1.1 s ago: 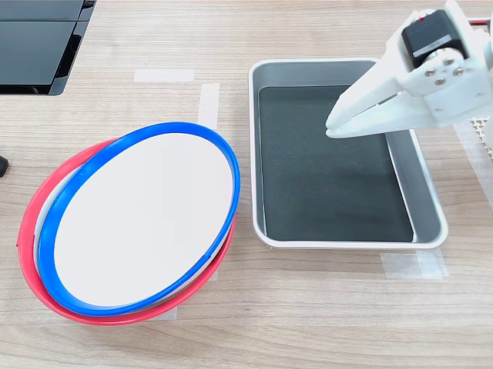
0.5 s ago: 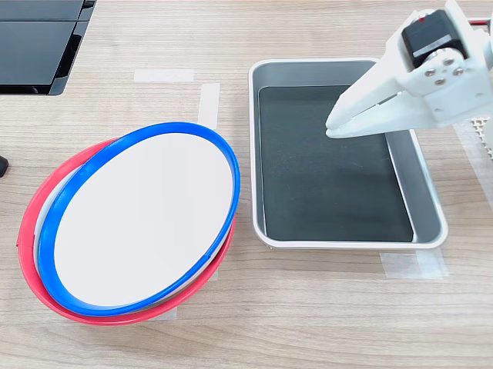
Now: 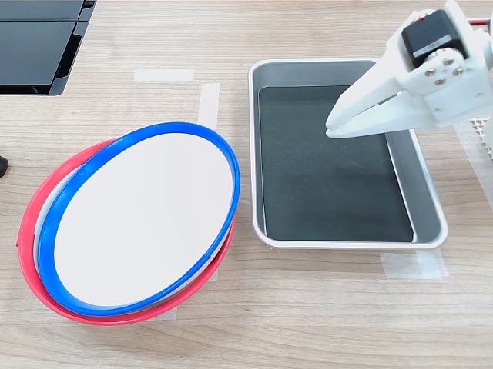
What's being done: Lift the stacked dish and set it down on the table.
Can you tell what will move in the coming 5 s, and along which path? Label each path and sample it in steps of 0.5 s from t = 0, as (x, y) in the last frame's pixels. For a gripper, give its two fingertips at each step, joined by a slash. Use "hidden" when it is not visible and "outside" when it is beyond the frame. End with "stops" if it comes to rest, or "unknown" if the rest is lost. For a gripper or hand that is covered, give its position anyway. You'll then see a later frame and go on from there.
white bowl with blue rim: (139, 220) (139, 220) (139, 220) (138, 225) (136, 230) (122, 193) (107, 63) (147, 58) (155, 74) (159, 76) (163, 78)
white bowl with red rim: (126, 229) (126, 229) (126, 229) (124, 235) stops
white robot gripper: (327, 125)/(327, 134) (327, 125)/(327, 134) (283, 112)/(314, 131) (257, 150)/(280, 162) (230, 188)/(245, 194) (220, 151)/(232, 162) (203, 35)/(216, 55) (215, 32)/(228, 47) (218, 52)/(233, 62) (235, 49)/(248, 55) (258, 46)/(271, 48)

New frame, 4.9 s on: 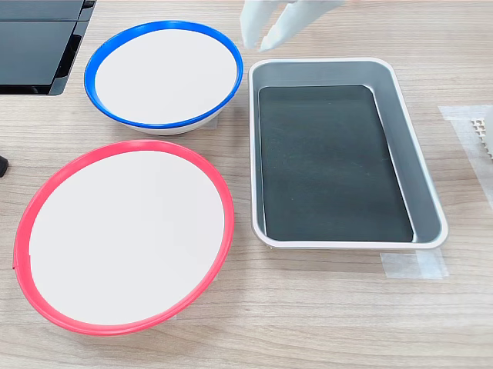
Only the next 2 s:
white robot gripper: (249, 47)/(261, 50) (285, 79)/(293, 84) (316, 117)/(318, 125) (328, 132)/(328, 139) (328, 133)/(328, 140)

